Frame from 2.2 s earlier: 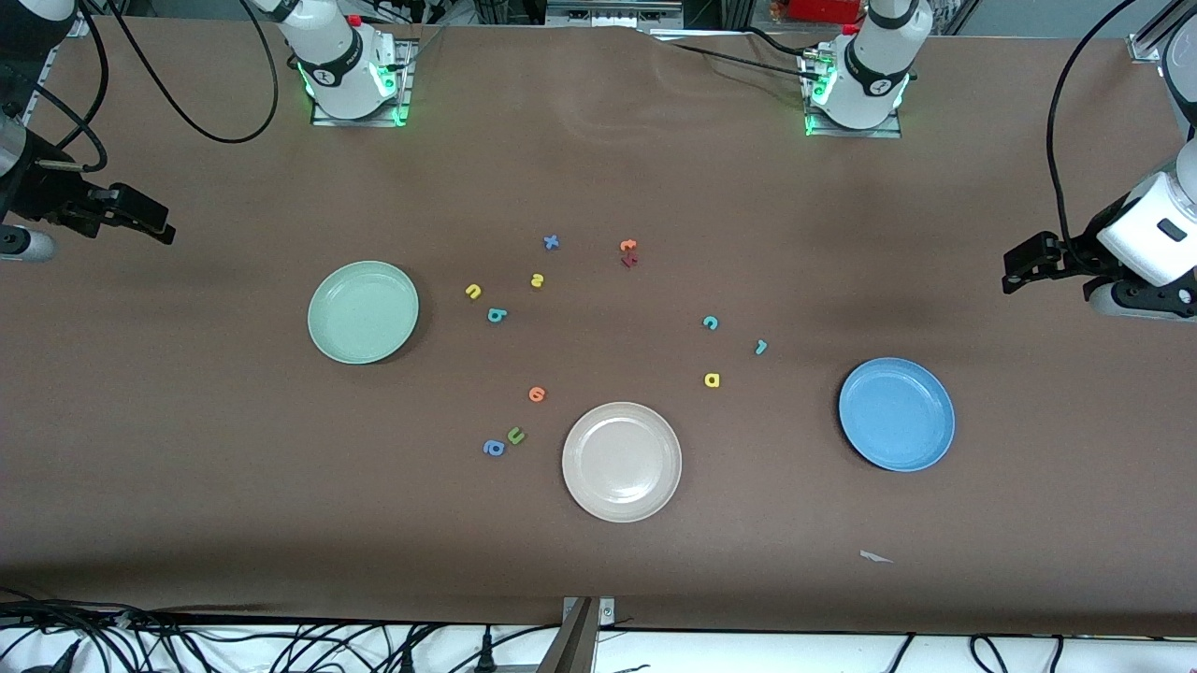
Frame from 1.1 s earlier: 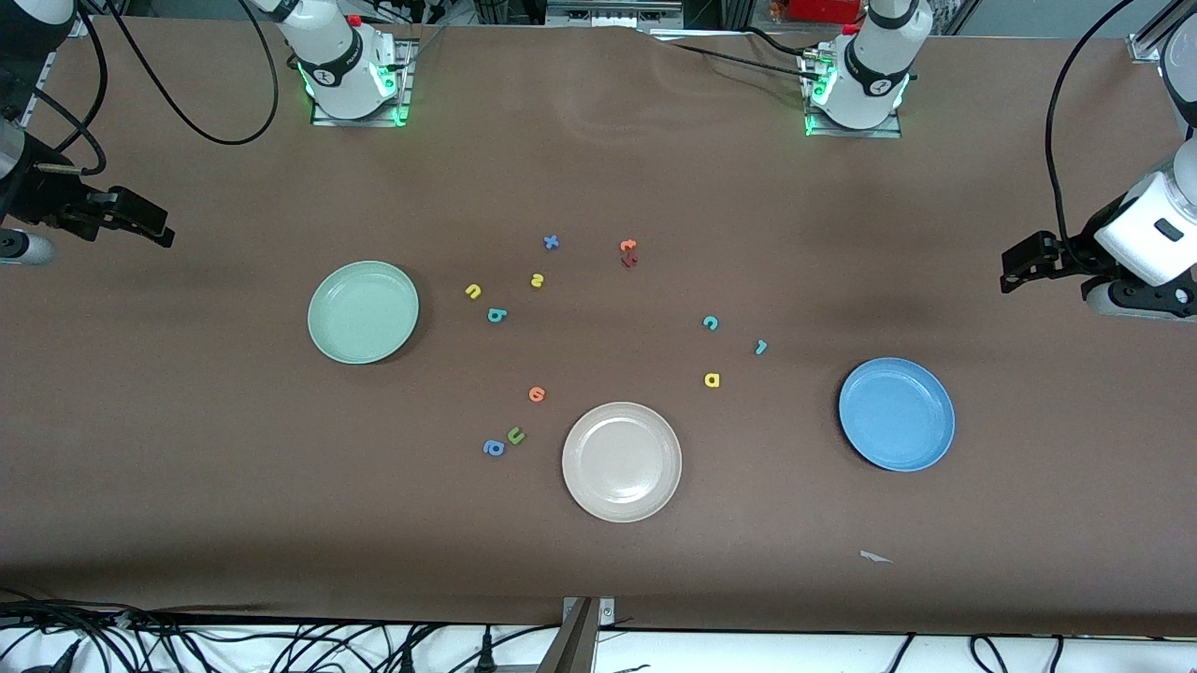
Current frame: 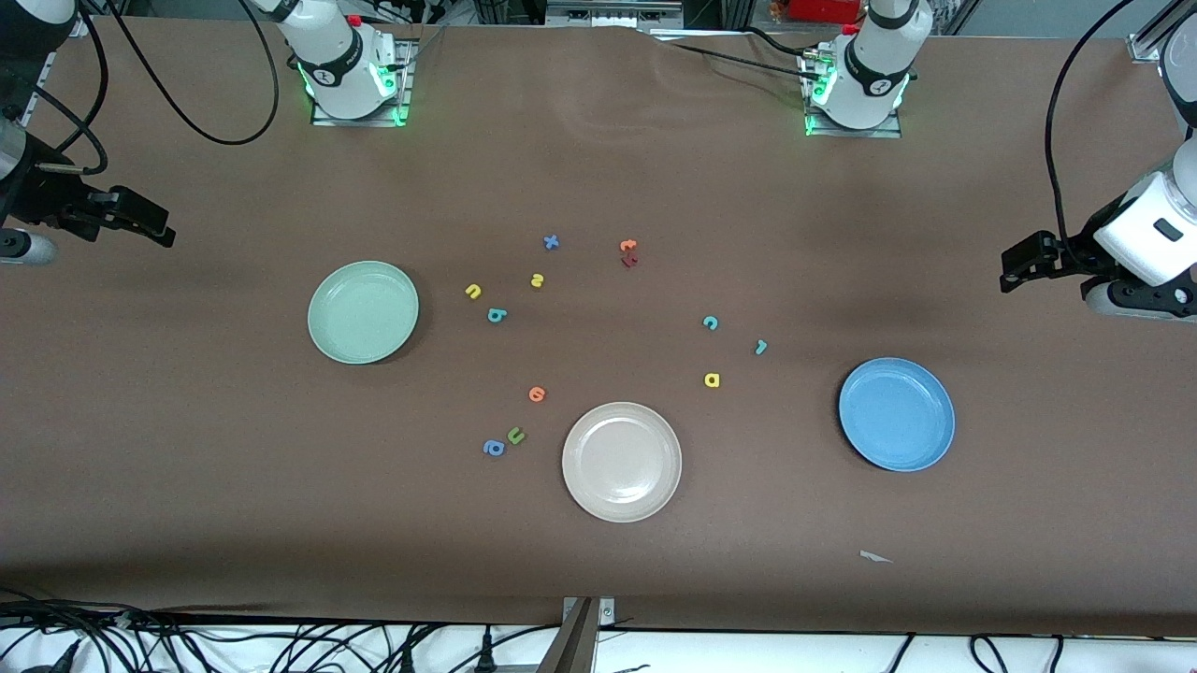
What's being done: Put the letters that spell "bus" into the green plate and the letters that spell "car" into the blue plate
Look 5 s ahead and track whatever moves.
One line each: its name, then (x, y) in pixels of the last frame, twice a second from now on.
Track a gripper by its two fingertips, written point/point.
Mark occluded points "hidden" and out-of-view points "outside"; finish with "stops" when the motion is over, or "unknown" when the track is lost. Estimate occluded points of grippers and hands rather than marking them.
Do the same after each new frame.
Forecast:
robot's left gripper: (1004, 283)/(1080, 287) (1001, 282)/(1077, 286) (999, 284)/(1074, 288) (999, 284)/(1074, 288) (997, 284)/(1072, 288) (987, 285)/(1061, 291) (984, 286)/(1058, 291) (964, 290)/(1037, 297) (819, 341)/(878, 347) (745, 344)/(795, 352) (735, 325)/(781, 333)
robot's right gripper: (101, 236)/(170, 241) (103, 236)/(172, 241) (114, 242)/(182, 246) (117, 246)/(185, 251) (126, 249)/(193, 253) (126, 249)/(194, 253) (127, 249)/(194, 253) (134, 249)/(201, 252) (200, 262)/(265, 265) (344, 269)/(394, 282) (435, 269)/(470, 288)

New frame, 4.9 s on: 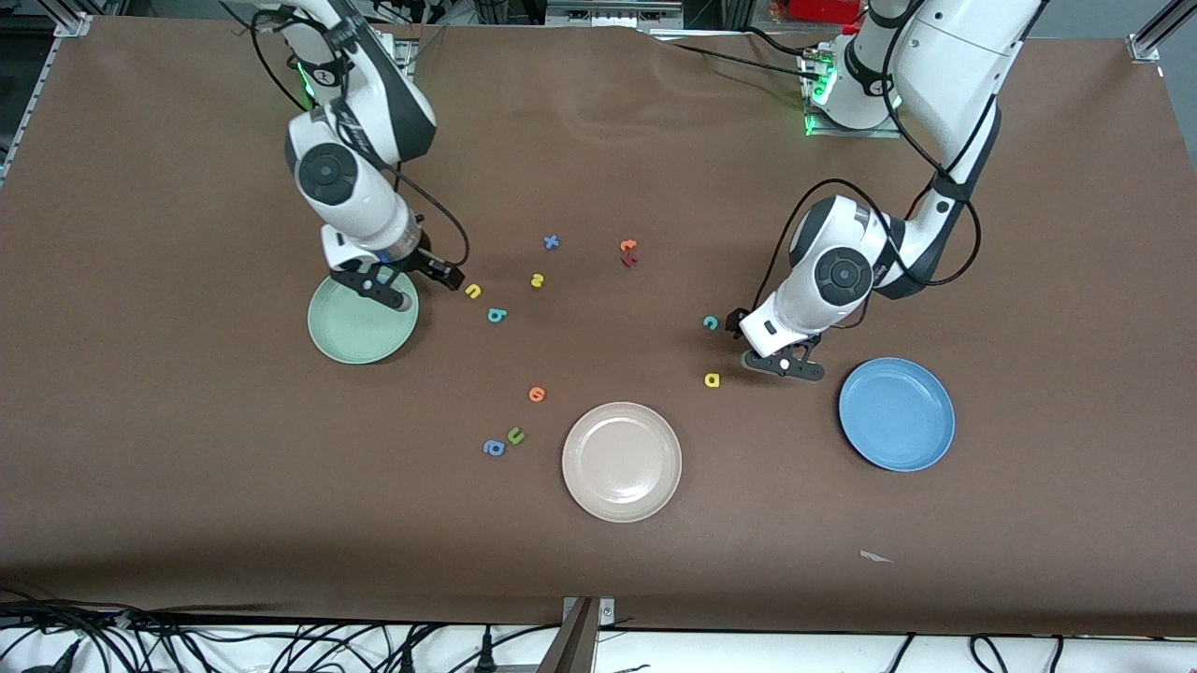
yellow letter u: (473, 292) (473, 292) (473, 292) (473, 292) (469, 294) (429, 309) (395, 310) stops
robot's left gripper: (735, 329)/(782, 337) (738, 325)/(775, 332) (746, 328)/(767, 332) (748, 332)/(764, 334) (750, 333)/(763, 335) (754, 335)/(761, 336) (755, 335)/(759, 336) (756, 337)/(760, 338) (763, 348)/(767, 348) (856, 374)/(862, 375) (905, 389)/(924, 393)
robot's right gripper: (418, 268)/(455, 286) (462, 275)/(491, 292) (456, 280)/(485, 298) (459, 282)/(483, 297) (467, 290)/(478, 296) (426, 305)/(437, 311) (374, 304)/(390, 311) (386, 292)/(429, 314) (480, 294)/(511, 319) (485, 305)/(512, 331) (489, 309)/(508, 327)

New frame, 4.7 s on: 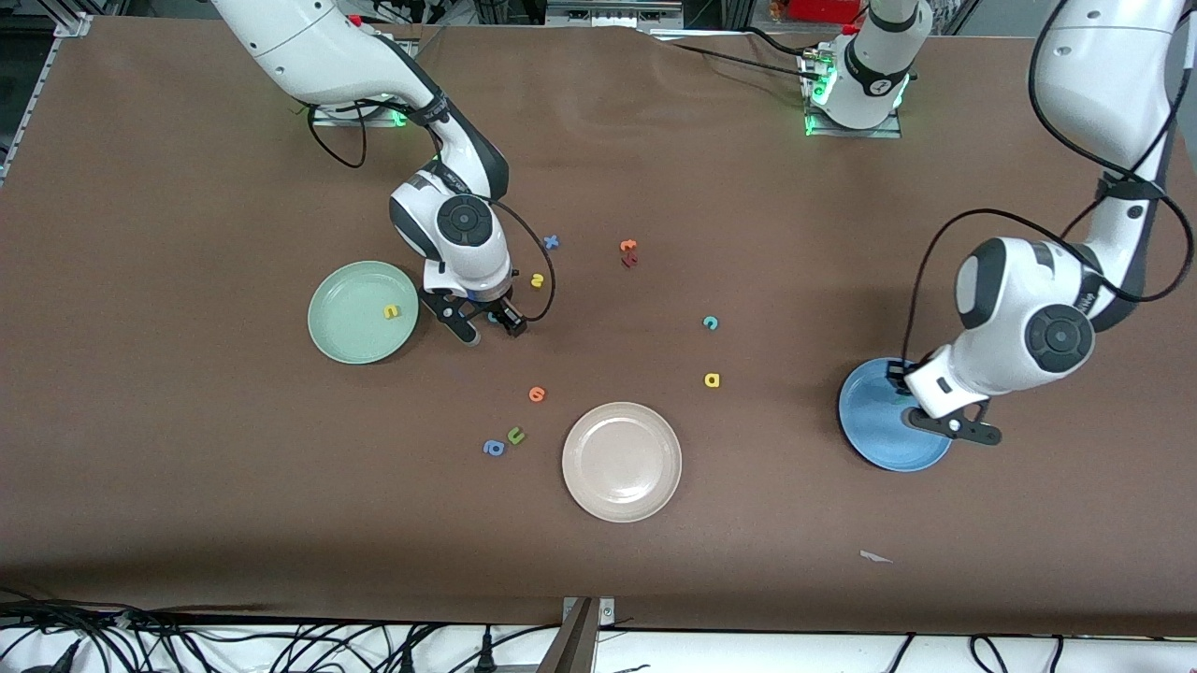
teal letter b: (496, 314) (496, 314) hidden hidden hidden (359, 307) stops
yellow letter a: (713, 380) (713, 380) hidden hidden hidden hidden hidden hidden hidden (888, 415) (888, 415)
robot's left gripper: (899, 379)/(904, 380) (875, 390)/(905, 395) (744, 375)/(794, 371) (691, 386)/(736, 376) (693, 386)/(719, 380) (697, 386)/(712, 382) (714, 385)/(729, 382) (825, 402)/(841, 401) (880, 401)/(911, 404) (778, 387)/(828, 388) (703, 346)/(750, 342)
robot's right gripper: (486, 306)/(511, 330) (492, 312)/(507, 326) (492, 316)/(502, 326) (407, 317)/(420, 326) (340, 297)/(365, 308) (393, 279)/(435, 303) (498, 261)/(534, 284) (524, 267)/(548, 274) (528, 272)/(548, 278) (529, 278)/(543, 281) (512, 292)/(522, 295)

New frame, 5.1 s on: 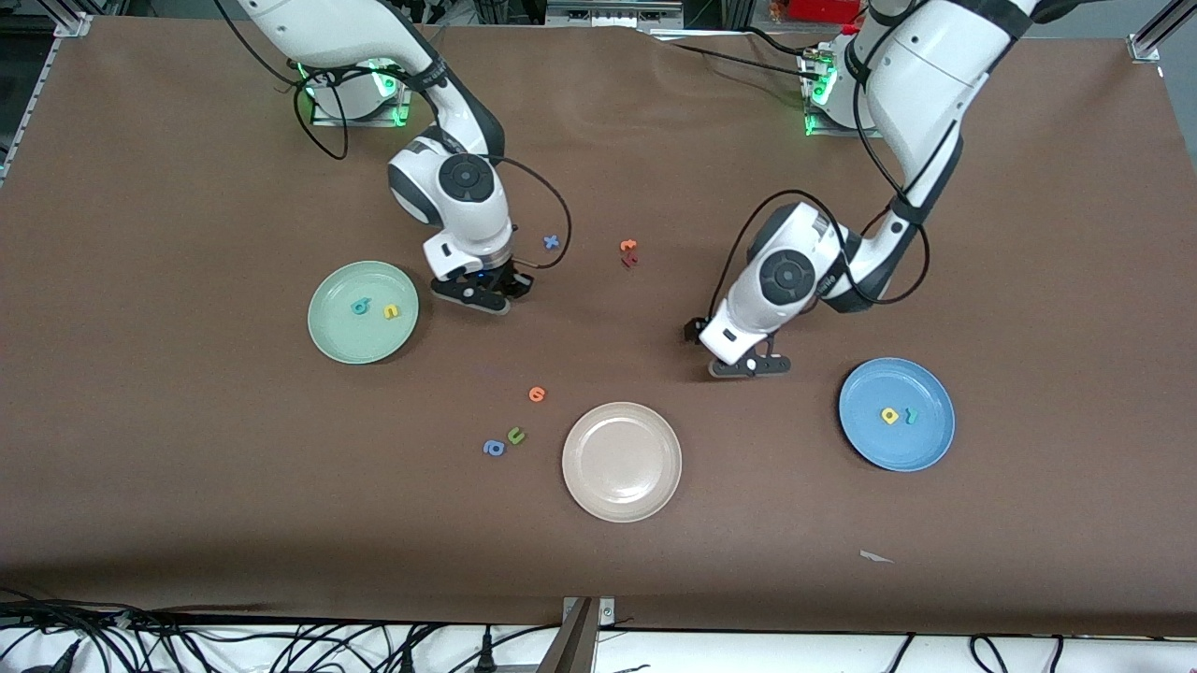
robot's left gripper: (696, 336)/(742, 332) (688, 317)/(733, 312) (692, 319)/(725, 314) (696, 319)/(716, 316) (700, 322)/(715, 320) (783, 360)/(800, 359) (884, 382)/(904, 382) (898, 388)/(956, 389) (939, 354)/(1001, 356) (1015, 286)/(1091, 289) (1029, 266)/(1105, 268)
robot's right gripper: (494, 296)/(505, 299) (378, 301)/(390, 304) (324, 300)/(355, 304) (313, 289)/(367, 299) (276, 269)/(341, 277) (172, 268)/(240, 269) (110, 213)/(181, 218) (98, 212)/(171, 216) stops

